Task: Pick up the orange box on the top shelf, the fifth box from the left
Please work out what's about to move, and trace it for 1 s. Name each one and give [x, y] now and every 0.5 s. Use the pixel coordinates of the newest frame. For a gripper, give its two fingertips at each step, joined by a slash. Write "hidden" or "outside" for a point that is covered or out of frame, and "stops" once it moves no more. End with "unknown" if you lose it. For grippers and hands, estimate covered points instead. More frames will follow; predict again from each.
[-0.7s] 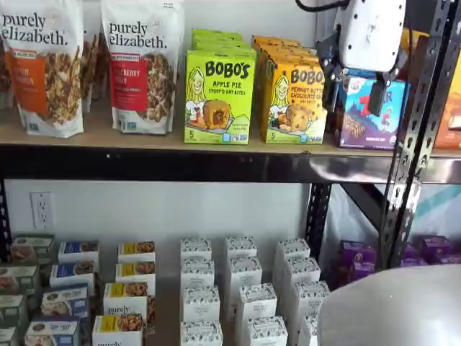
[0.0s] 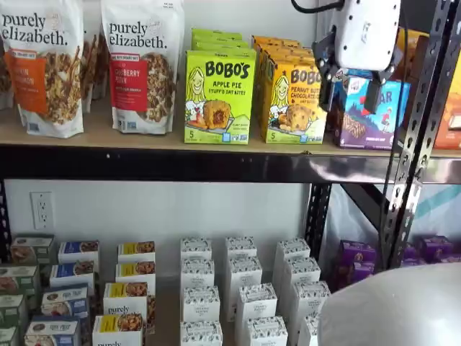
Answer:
robot gripper: [325, 110]/[370, 112] [310, 97]/[354, 97] [297, 83]/[339, 83]

